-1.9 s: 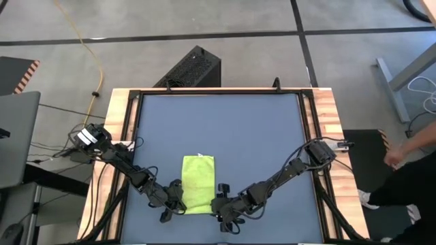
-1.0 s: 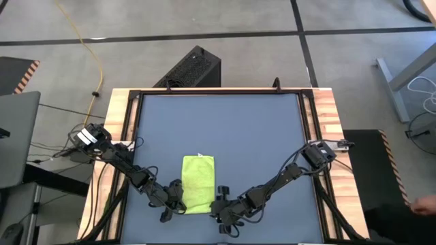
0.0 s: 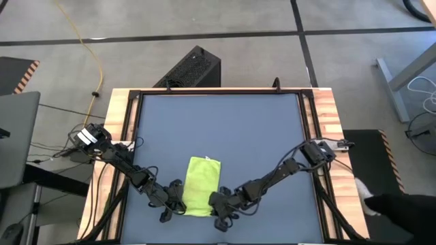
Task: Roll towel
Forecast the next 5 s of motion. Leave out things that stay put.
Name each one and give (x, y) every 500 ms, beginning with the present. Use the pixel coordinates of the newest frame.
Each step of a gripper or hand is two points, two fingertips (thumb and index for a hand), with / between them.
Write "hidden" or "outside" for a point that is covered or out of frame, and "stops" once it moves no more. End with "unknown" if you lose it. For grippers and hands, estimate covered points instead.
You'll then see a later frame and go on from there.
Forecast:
yellow-green towel: (201, 186) (204, 189) (205, 190) (205, 189) (205, 189) (205, 189) (205, 189) (208, 189) (212, 189) stops
hand on the right: outside outside (369, 147)/(370, 152) (340, 102)/(343, 107) (324, 69)/(327, 75) (311, 65)/(315, 71) (285, 57)/(289, 62) (275, 38)/(279, 44) (281, 21)/(283, 27) (324, 27)/(326, 31) (352, 33)/(351, 39)
robot's left gripper: (185, 208)/(185, 210) (186, 202)/(186, 204) (175, 205)/(174, 207) (179, 213)/(178, 215) (184, 203)/(179, 210) (188, 207)/(181, 216) (187, 208)/(182, 215) (185, 210)/(185, 210) (188, 201)/(188, 201) (184, 202)/(184, 202) (184, 194)/(185, 199)

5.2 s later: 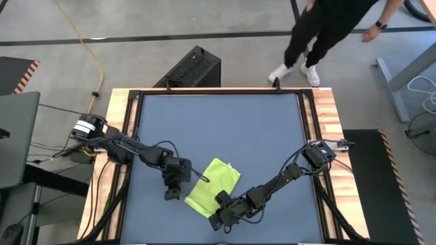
hand on the right: (363, 35)/(362, 42) (379, 40)/(377, 44) (401, 60)/(402, 64) outside outside (425, 127)/(426, 132) (431, 131)/(431, 137) (410, 116)/(411, 122) (390, 100)/(391, 107) (377, 80)/(378, 87) (373, 52)/(375, 58)
hand on the left: (310, 7)/(307, 11) (335, 43)/(337, 47) (351, 71)/(355, 76) (371, 91)/(373, 96) (397, 109)/(395, 114) outside outside outside outside outside outside
robot's left gripper: (181, 194)/(180, 199) (185, 196)/(181, 202) (190, 202)/(186, 208) (192, 200)/(188, 205) (190, 199)/(187, 205) (188, 202)/(187, 204) stops
robot's right gripper: (213, 218)/(213, 218) (213, 218)/(214, 218) (213, 217)/(213, 217) (213, 217)/(213, 217) (212, 222)/(215, 220) (212, 229)/(213, 224) (209, 227)/(208, 218) (206, 228)/(206, 217) (205, 227)/(206, 217) (208, 220)/(211, 214) (218, 203)/(219, 202)

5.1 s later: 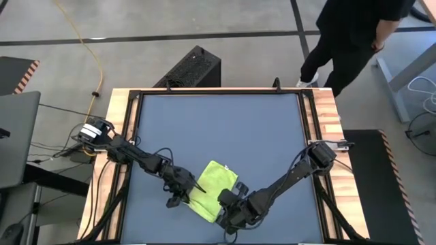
yellow-green towel: (213, 192) (212, 191) (211, 191) (211, 191) (210, 186) (209, 181) (209, 179) (209, 179) (209, 179) (208, 180) (207, 182)
hand on the right: (373, 46)/(375, 52) (373, 43)/(374, 49) (373, 40)/(374, 46) (373, 37)/(374, 43) stops
robot's right gripper: (221, 200)/(221, 200) (230, 189)/(230, 189) (234, 192)/(234, 192) (228, 184)/(228, 184) (227, 167)/(227, 167) (223, 175)/(224, 174) (218, 203)/(219, 200) (214, 207)/(216, 197) (214, 211)/(215, 201) (213, 212)/(214, 203) (215, 210)/(216, 209)

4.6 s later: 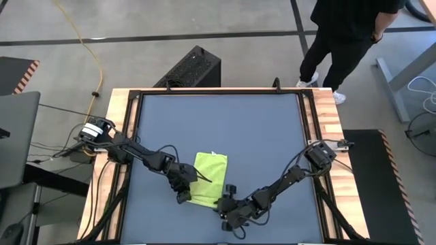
hand on the left: outside outside outside outside outside outside outside outside (378, 23)/(381, 28) (361, 14)/(363, 18) (348, 21)/(350, 26)
robot's left gripper: (190, 200)/(190, 200) (189, 202)/(189, 202) (184, 204)/(184, 204) (189, 200)/(188, 203) (189, 206)/(186, 210) (193, 202)/(187, 210) (191, 199)/(189, 203) (188, 202)/(188, 202) (187, 199)/(187, 199) (189, 196)/(189, 196) (189, 196)/(189, 196)
robot's right gripper: (214, 210)/(215, 203) (216, 211)/(216, 210) (215, 216)/(216, 216) (215, 217)/(215, 217) (216, 215)/(217, 215) (216, 214)/(216, 214) (216, 215)/(217, 215) (217, 217)/(218, 216) (217, 216)/(218, 216) (218, 214)/(220, 213) (219, 215)/(222, 214)

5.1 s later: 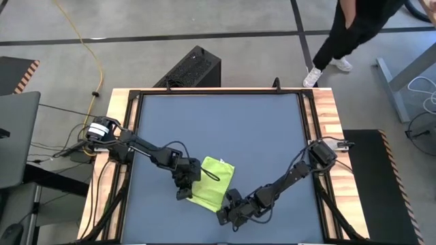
hand on the left: (345, 24)/(347, 29) (339, 30)/(341, 35) (357, 46)/(358, 51) (373, 70)/(374, 76) (375, 105)/(377, 110) (363, 110)/(365, 115) (366, 112)/(367, 118) (380, 111)/(382, 116) (394, 101)/(396, 106) (381, 71)/(382, 77) (359, 73)/(360, 78)
robot's right gripper: (220, 217)/(223, 216) (221, 218)/(223, 216) (216, 220)/(217, 212) (216, 220)/(217, 209) (216, 220)/(215, 210) (212, 224)/(210, 213) (211, 219)/(210, 210) (214, 214)/(214, 205) (216, 213)/(217, 205) stops

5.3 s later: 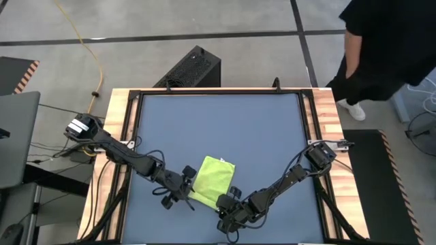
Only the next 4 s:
yellow-green towel: (212, 183) (212, 183) (212, 183) (212, 183) (212, 183) (212, 183) (211, 184) (206, 187) (202, 190)
hand on the left: (346, 73)/(347, 79) (349, 87)/(350, 92) (378, 116)/(379, 122) (399, 162)/(401, 167) (400, 204)/(403, 209) (396, 218)/(400, 223) outside outside outside
robot's left gripper: (195, 192)/(191, 198) (195, 192)/(190, 200) (194, 191)/(190, 198) (197, 193)/(191, 201) (198, 193)/(193, 200) (196, 195)/(193, 200) (190, 202)/(190, 202) (182, 209)/(182, 209) (180, 207)/(180, 208)
robot's right gripper: (216, 211)/(218, 205) (216, 211)/(219, 205) (216, 211)/(218, 205) (216, 211)/(218, 205) (216, 211)/(218, 205) (216, 212)/(218, 205) (219, 212)/(219, 211) (213, 217)/(213, 217) (213, 208)/(213, 208)

